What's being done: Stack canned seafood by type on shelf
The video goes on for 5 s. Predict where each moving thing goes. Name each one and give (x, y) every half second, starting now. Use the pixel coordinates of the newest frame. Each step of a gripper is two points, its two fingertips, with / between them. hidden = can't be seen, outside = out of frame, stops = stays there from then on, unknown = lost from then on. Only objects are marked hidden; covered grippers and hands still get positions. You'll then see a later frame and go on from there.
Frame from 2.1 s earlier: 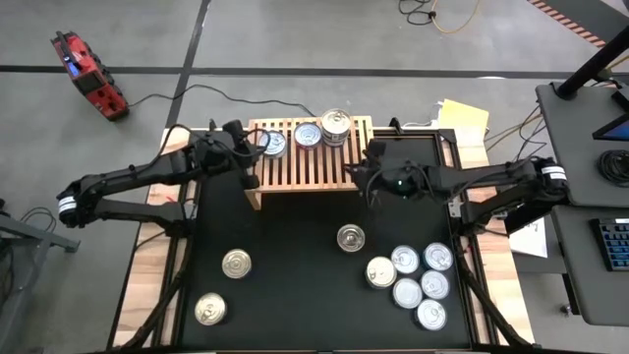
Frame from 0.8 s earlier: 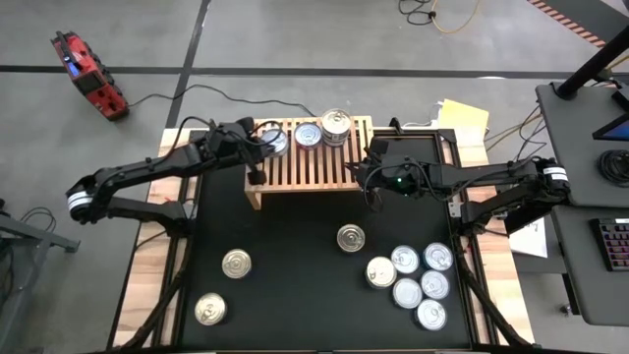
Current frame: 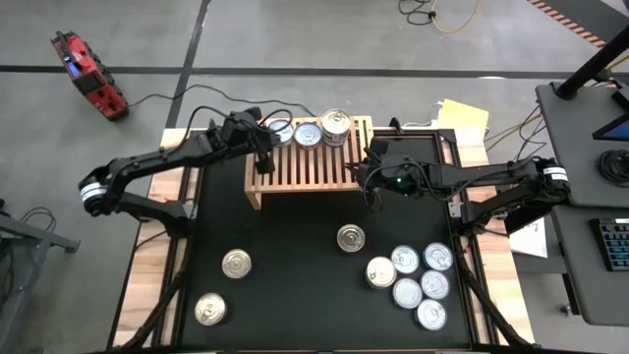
gold-lidded can with blue label: (351, 238) (351, 238) (351, 238) (351, 238) (351, 238) (351, 238) (351, 238) (351, 238) (348, 238) (330, 250) (323, 257)
left gripper: (279, 144)/(277, 141) (271, 136)/(269, 133) (283, 174)/(282, 172) (282, 206)/(281, 204) (289, 226)/(288, 224) (292, 241)/(291, 239) (289, 250)/(289, 241) (288, 254)/(288, 240) stops
right gripper: (345, 164)/(345, 167) (346, 165)/(346, 168) (346, 177)/(346, 181) (354, 214)/(354, 217) (354, 222)/(352, 233) (360, 234)/(346, 248) (361, 231)/(342, 250) (351, 223)/(343, 251) (350, 224)/(341, 251) (328, 235)/(324, 263) (320, 241)/(321, 270)

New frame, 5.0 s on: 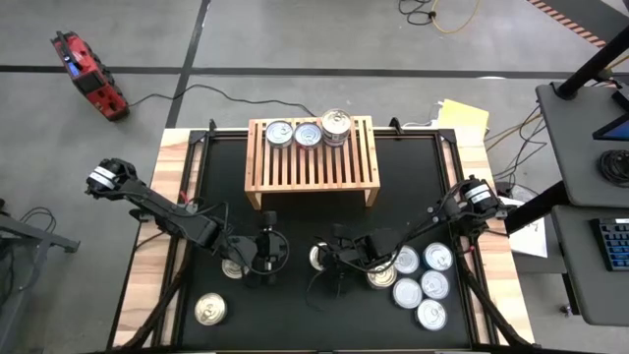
left gripper: (288, 257)/(288, 243) (297, 260)/(297, 250) (306, 263)/(306, 258) stops
right gripper: (320, 241)/(321, 270) (323, 239)/(323, 271) (325, 238)/(325, 271) (342, 225)/(341, 259) (341, 222)/(340, 257) (341, 221)/(339, 255) (340, 220)/(338, 253) stops

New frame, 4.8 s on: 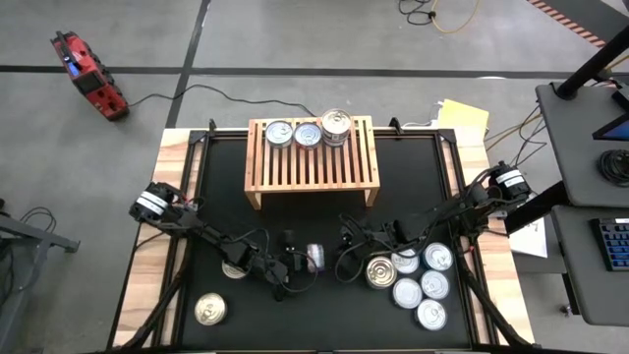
gold-lidded can with blue label: (316, 258) (316, 256) (316, 254) (315, 254) (319, 252) (328, 242) (329, 237) (324, 239) (318, 241) (318, 243) (318, 248)
left gripper: (309, 263)/(309, 260) (309, 263)/(309, 260) (309, 263)/(309, 260) (309, 263)/(309, 260) (309, 263)/(309, 260) (306, 261)/(306, 257) (303, 257)/(303, 250) (301, 250)/(300, 240) (299, 244)/(298, 230) (300, 247)/(299, 225) (304, 254)/(304, 231)
right gripper: (340, 219)/(336, 253) (331, 224)/(329, 257) (323, 229)/(321, 262) (316, 238)/(318, 264) (317, 241)/(321, 263) (329, 232)/(327, 252) (333, 227)/(327, 247) (327, 229)/(324, 249) (321, 230)/(321, 252) (321, 232)/(321, 254) (321, 238)/(323, 258)

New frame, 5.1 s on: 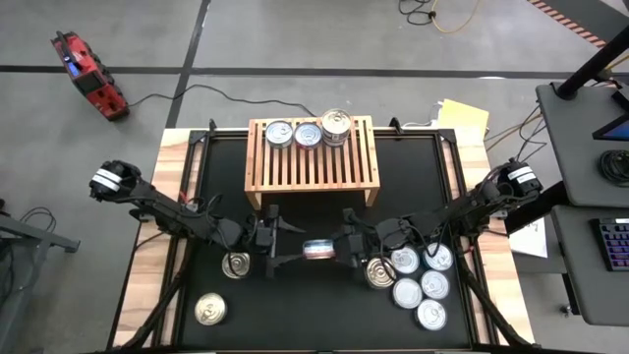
gold-lidded can with blue label: (318, 249) (317, 246) (316, 244) (316, 244) (315, 243) (314, 243) (307, 234) (299, 226) (293, 220) (293, 224) (295, 227)
left gripper: (305, 256)/(306, 232) (304, 256)/(305, 233) (303, 256)/(304, 233) (307, 255)/(308, 232) (311, 255)/(312, 232) (314, 255)/(316, 231) (307, 244)/(305, 224) (300, 233)/(295, 216) (294, 224)/(287, 212) (297, 222)/(290, 222) (300, 221)/(293, 229)
right gripper: (321, 239)/(323, 260) (321, 236)/(322, 257) (320, 233)/(321, 255) (320, 233)/(321, 254) (320, 233)/(321, 254) (319, 233)/(320, 254) (324, 231)/(327, 255) (328, 230)/(334, 256) (329, 228)/(336, 255) (315, 229)/(321, 248) (304, 229)/(309, 241)

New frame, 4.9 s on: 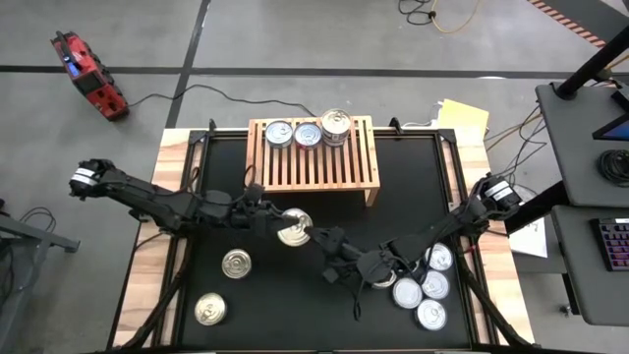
gold-lidded can with blue label: (294, 227) (301, 226) (300, 219) (310, 199) (329, 177) (344, 164) (352, 158) (354, 157) stops
left gripper: (299, 221)/(292, 229) (305, 220)/(298, 228) (305, 228)/(294, 212) (300, 226)/(290, 198) (297, 221)/(292, 191) (294, 214)/(287, 186) (291, 210)/(283, 183) stops
right gripper: (305, 229)/(309, 242) (302, 229)/(309, 238) (302, 224)/(309, 229) (311, 204)/(316, 208) (330, 179)/(334, 188) (344, 159)/(343, 173) (350, 150)/(347, 167) (353, 148)/(349, 166) stops

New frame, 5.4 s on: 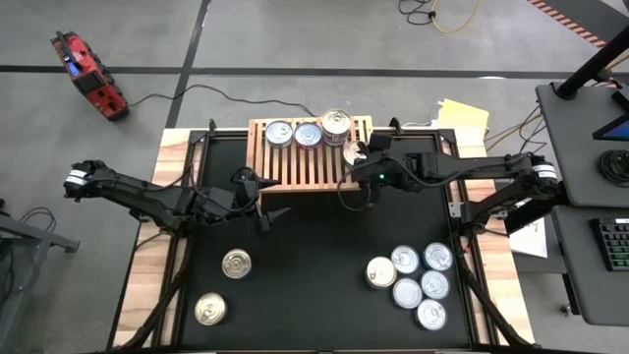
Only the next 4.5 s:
left gripper: (292, 208)/(281, 182) (292, 217)/(282, 190) (292, 224)/(283, 197) stops
right gripper: (358, 143)/(350, 167) (360, 149)/(353, 178) (361, 147)/(353, 177) (363, 140)/(353, 171) (364, 135)/(354, 167) (366, 131)/(355, 163) (367, 128)/(356, 160) (368, 126)/(358, 157) (369, 125)/(358, 156) (378, 121)/(368, 157)

